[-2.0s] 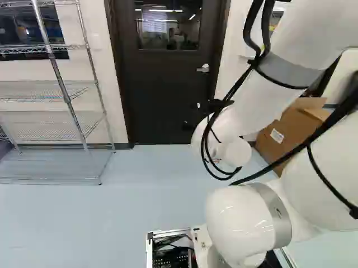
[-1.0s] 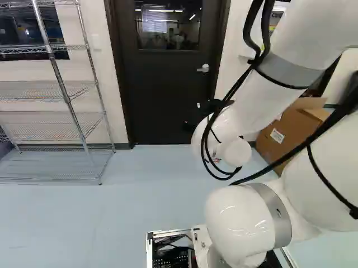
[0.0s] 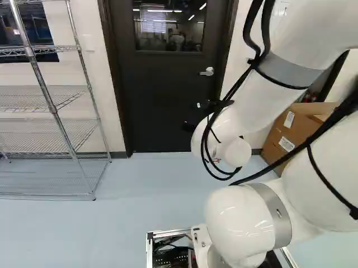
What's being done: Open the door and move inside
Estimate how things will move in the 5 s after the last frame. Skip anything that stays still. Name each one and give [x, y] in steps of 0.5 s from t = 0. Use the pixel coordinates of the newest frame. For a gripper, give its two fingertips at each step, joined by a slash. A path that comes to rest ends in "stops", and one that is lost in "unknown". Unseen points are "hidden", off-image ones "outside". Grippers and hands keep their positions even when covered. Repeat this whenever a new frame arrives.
dark door with window: [166, 70] [166, 73] [167, 76] [151, 80] [133, 84] [132, 88] [133, 90] stops
robot's right gripper: [185, 121]/[209, 120] [185, 121]/[209, 120] [185, 121]/[209, 120] [185, 121]/[209, 120] [185, 121]/[209, 120] [185, 121]/[209, 120] [185, 121]/[209, 120] [185, 121]/[209, 120] [185, 114]/[209, 114] [184, 106]/[208, 106] [184, 98]/[208, 98]

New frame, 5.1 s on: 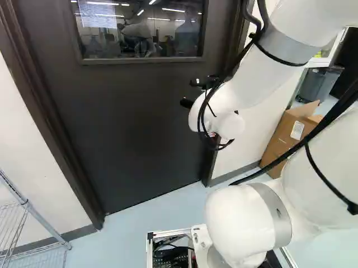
robot's right gripper: [184, 97]/[208, 96] [184, 89]/[208, 89] [184, 81]/[208, 81] [183, 80]/[207, 80] [183, 80]/[206, 79] [183, 82]/[206, 78] [182, 84]/[204, 77] [182, 87]/[203, 80] [181, 93]/[202, 86] [180, 99]/[200, 92] [180, 104]/[199, 98]

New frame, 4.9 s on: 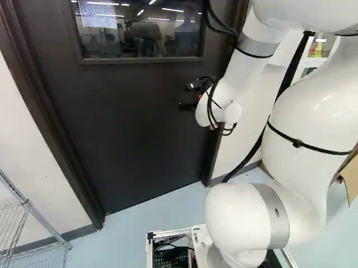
dark door with window: [133, 91] [133, 91] [132, 90] [132, 90] [132, 90] [132, 90] [131, 89] [129, 88] [127, 87] [124, 86] [121, 85]
robot's right gripper: [180, 103]/[199, 97] [180, 110]/[199, 103] [180, 114]/[199, 107] [180, 112]/[199, 106] [180, 108]/[199, 102] [180, 105]/[199, 100] [181, 102]/[199, 98] [180, 100]/[198, 96] [177, 98]/[195, 94] [170, 97]/[186, 91] [169, 95]/[184, 88]

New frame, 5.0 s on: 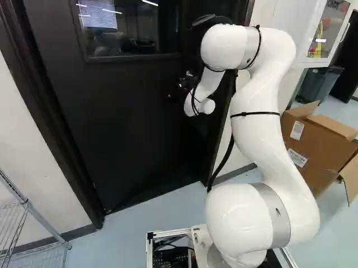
robot's right gripper: [169, 95]/[184, 88] [167, 93]/[182, 87] [167, 94]/[182, 88] [169, 96]/[184, 90] [172, 99]/[189, 93] [176, 102]/[194, 97] [180, 104]/[200, 101] [185, 107]/[206, 105] [188, 110]/[209, 109] stops

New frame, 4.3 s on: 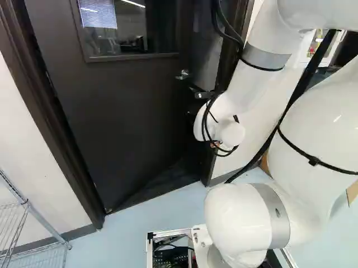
dark door with window: [119, 84] [119, 84] [120, 85] [121, 86] [117, 89] [105, 94] [105, 97] [109, 97] stops

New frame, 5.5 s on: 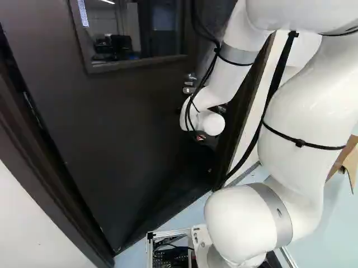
dark door with window: [111, 97] [111, 97] [110, 96] [107, 96] [103, 95] [99, 95] [95, 94] [90, 93] [85, 92] [79, 91] [73, 90]
robot's right gripper: [179, 108]/[200, 108] [174, 108]/[195, 109] [168, 108]/[189, 109] [159, 107]/[181, 107] [151, 107]/[172, 106] [143, 105]/[164, 105] [135, 105]/[156, 104] [126, 106]/[148, 104] [116, 106]/[138, 103] [103, 107]/[126, 103] [92, 108]/[116, 102]

